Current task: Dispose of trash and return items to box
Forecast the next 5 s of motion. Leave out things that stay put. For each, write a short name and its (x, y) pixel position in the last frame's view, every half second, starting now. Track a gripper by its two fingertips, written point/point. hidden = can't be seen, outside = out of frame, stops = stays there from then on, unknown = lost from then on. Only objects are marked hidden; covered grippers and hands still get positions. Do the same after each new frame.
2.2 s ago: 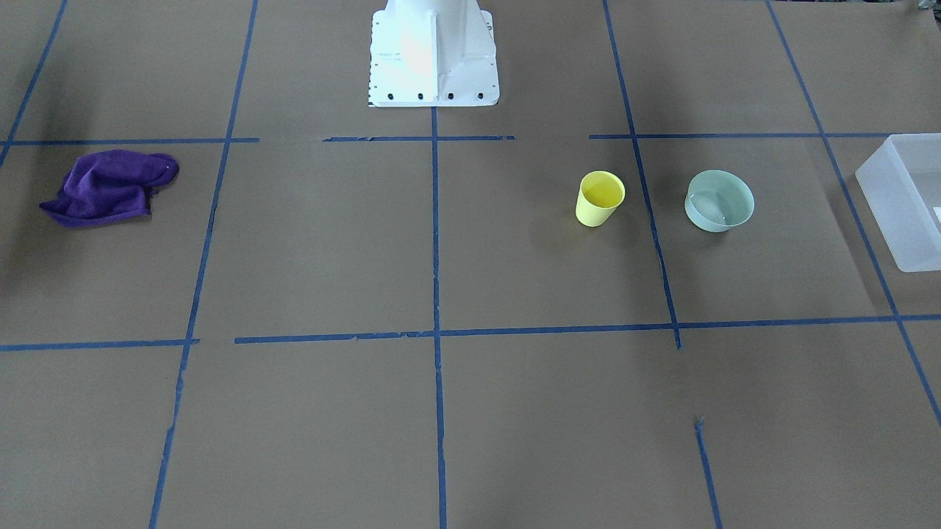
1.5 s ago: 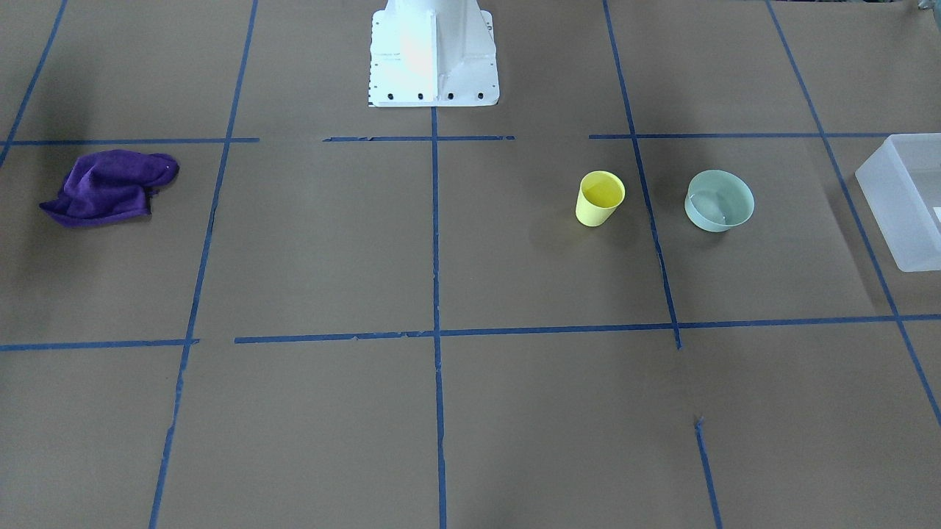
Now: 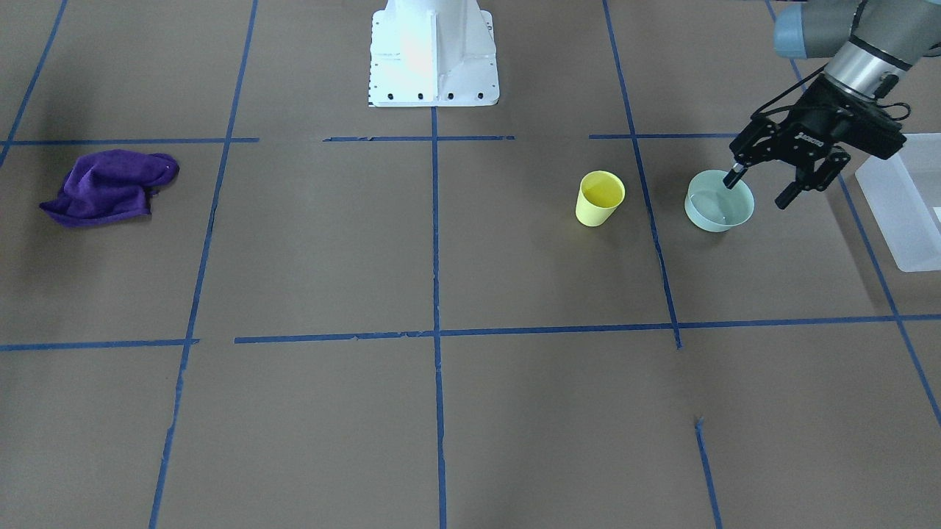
yellow cup: (598, 198) (598, 198) (597, 197) (597, 197) (655, 196) (713, 196) hidden hidden hidden hidden (926, 175)
robot's left gripper: (781, 208)/(733, 188) (693, 198)/(652, 191) (629, 200)/(599, 199) (618, 196)/(591, 195) (611, 196)/(608, 196) (713, 200)/(711, 200) (909, 190)/(907, 189) outside outside outside outside

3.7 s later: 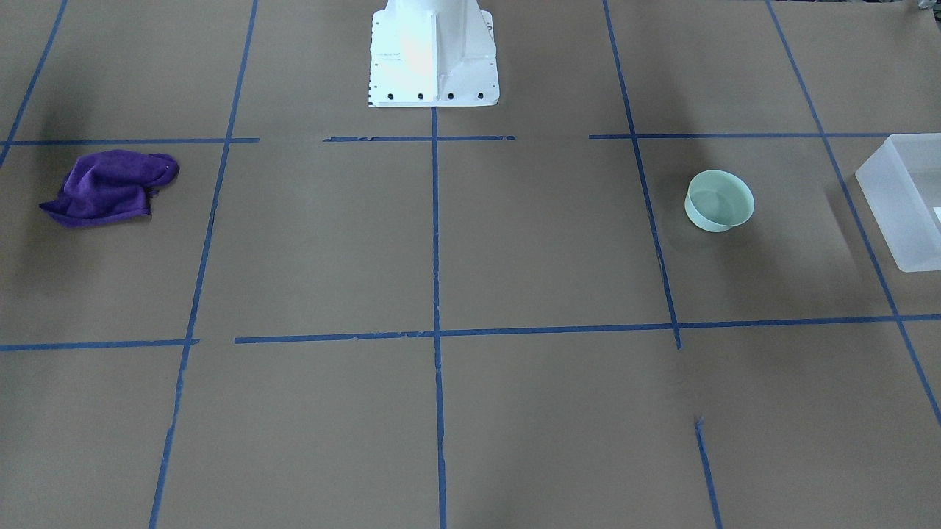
purple cloth: (109, 187) (109, 187) (109, 187) (109, 187) (109, 187) (109, 187) (109, 187) (106, 188) (90, 198) hidden hidden
robot's left gripper: outside outside outside outside/(939, 167) outside/(936, 165) outside/(939, 161) outside stops
robot's right gripper: outside outside outside outside outside (60, 180)/outside (109, 178)/(52, 191) (112, 184)/(85, 191) (76, 196)/(73, 197) outside outside

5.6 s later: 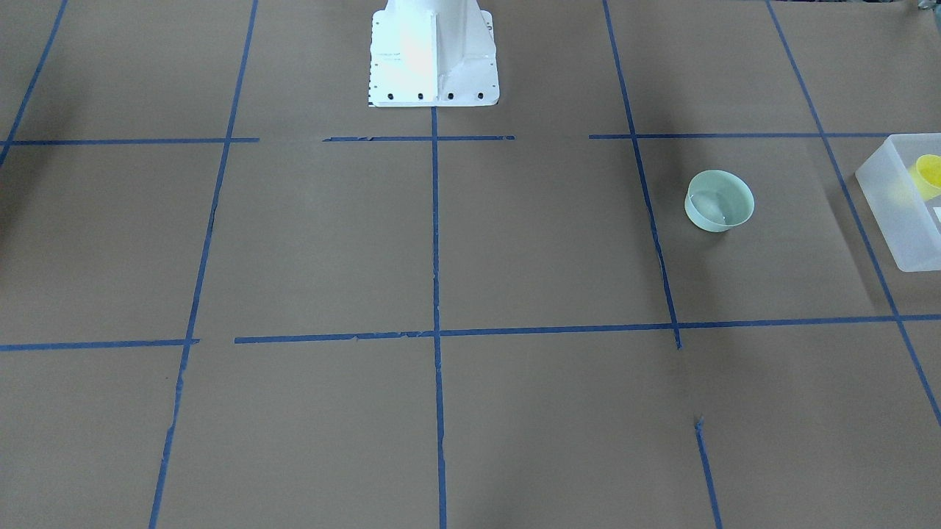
pale green bowl: (719, 201) (719, 201) (719, 202) (717, 203) (723, 200) (761, 174) hidden hidden hidden hidden hidden
robot's left gripper: outside outside/(885, 186) (832, 207)/(788, 198) (766, 207)/(739, 204) (743, 206)/(741, 206) (776, 183)/(774, 182) (903, 175)/(902, 174) outside outside outside outside

